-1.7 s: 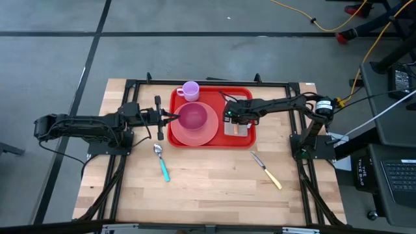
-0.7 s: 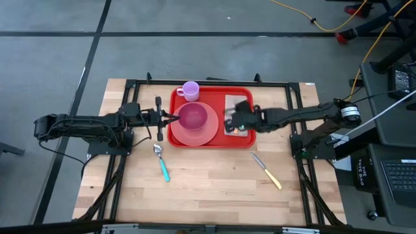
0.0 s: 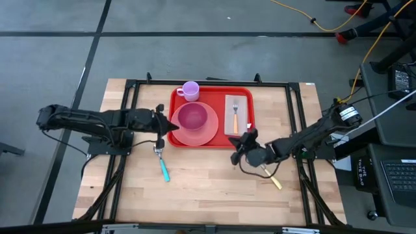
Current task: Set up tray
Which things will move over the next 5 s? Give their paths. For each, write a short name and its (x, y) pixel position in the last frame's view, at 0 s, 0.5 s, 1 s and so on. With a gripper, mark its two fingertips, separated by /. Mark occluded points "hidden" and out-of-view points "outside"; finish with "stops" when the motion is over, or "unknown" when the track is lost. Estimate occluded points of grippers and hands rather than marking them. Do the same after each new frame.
robot's left gripper: (179, 127)/(179, 128) (174, 132)/(174, 132) (166, 133)/(167, 136) (162, 133)/(163, 138) (159, 133)/(162, 138) (156, 135)/(158, 140) (152, 143)/(154, 147) (155, 143)/(157, 147) (155, 145)/(156, 150) stops

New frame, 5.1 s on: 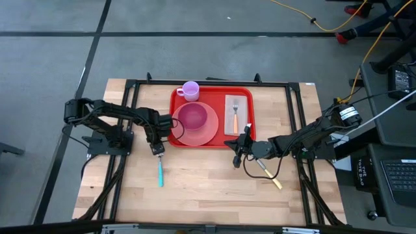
spoon with teal handle: (161, 167) (151, 164) (158, 161) (175, 151) (194, 140) (200, 122) (205, 108) (207, 100) (208, 94) (209, 91) (209, 89)
robot's left gripper: (157, 148)/(158, 149) (160, 147)/(160, 147) (163, 142)/(163, 142) (175, 131)/(175, 131) (192, 126)/(192, 126) (194, 109)/(194, 109) (197, 100)/(197, 100) (202, 92)/(202, 92) (201, 88)/(201, 88) (198, 83)/(198, 83) (201, 83)/(201, 83)
robot's right gripper: (224, 143)/(224, 142) (224, 143)/(224, 142) (224, 143)/(224, 142) (224, 142)/(224, 142) (224, 142)/(224, 142) (218, 138)/(218, 137) (217, 130)/(217, 130) (222, 114)/(222, 114) (216, 112)/(216, 111) (214, 109)/(218, 102) (209, 105)/(214, 97)

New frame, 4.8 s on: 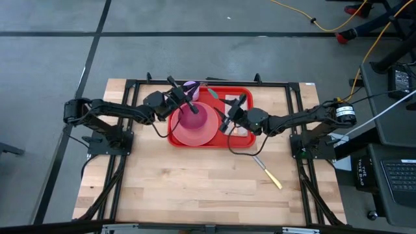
spoon with teal handle: (209, 90) (209, 89) (209, 88) (210, 90) (210, 92) (210, 93) (210, 92) (210, 91) (211, 92) (212, 97) (213, 100)
robot's left gripper: (200, 82)/(200, 82) (201, 81)/(201, 81) (201, 82)/(201, 82) (201, 83)/(201, 83) (201, 85)/(201, 85) (201, 86)/(201, 86) (200, 85)/(200, 85) (200, 85)/(200, 85) (202, 87)/(202, 87) (205, 92)/(205, 92) (205, 97)/(205, 97)
robot's right gripper: (214, 107)/(219, 99) (208, 100)/(214, 93) (208, 96)/(214, 90) (208, 95)/(215, 89) (209, 94)/(216, 88) (212, 93)/(218, 87) (211, 93)/(218, 88) (212, 93)/(214, 91) (212, 94)/(213, 92) (214, 98)/(216, 97) (215, 103)/(217, 102)

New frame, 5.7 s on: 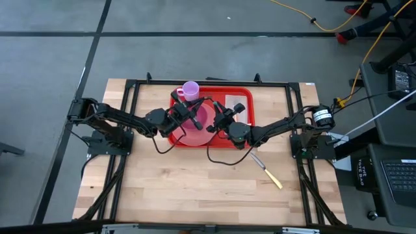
spoon with teal handle: (213, 103) (213, 104) (213, 104) (213, 103) (212, 102) (211, 101) (217, 103) (219, 101) (227, 106) (228, 110) (228, 114)
robot's left gripper: (204, 98)/(204, 98) (202, 95)/(205, 99) (197, 103)/(202, 111) (183, 108)/(186, 114) (176, 113)/(177, 116) (177, 117)/(177, 120) stops
robot's right gripper: (215, 104)/(217, 103) (214, 105)/(216, 104) (214, 105)/(216, 103) (216, 105)/(219, 104) (216, 102)/(218, 101) (213, 103)/(216, 102) (218, 109)/(221, 107) (218, 108)/(221, 107) (226, 112)/(229, 112) (228, 116)/(230, 116) (228, 119)/(230, 119)

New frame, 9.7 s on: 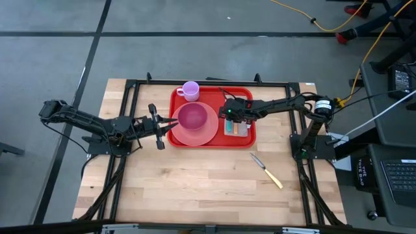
robot's right gripper: (227, 117)/(230, 117) (228, 117)/(230, 117) (227, 117)/(231, 118) (226, 116)/(230, 117) (227, 107)/(231, 106) (235, 120)/(239, 116) (246, 143)/(248, 139) (257, 168)/(257, 168) (267, 179)/(268, 179) (269, 176)/(270, 175) (274, 179)/(279, 172)

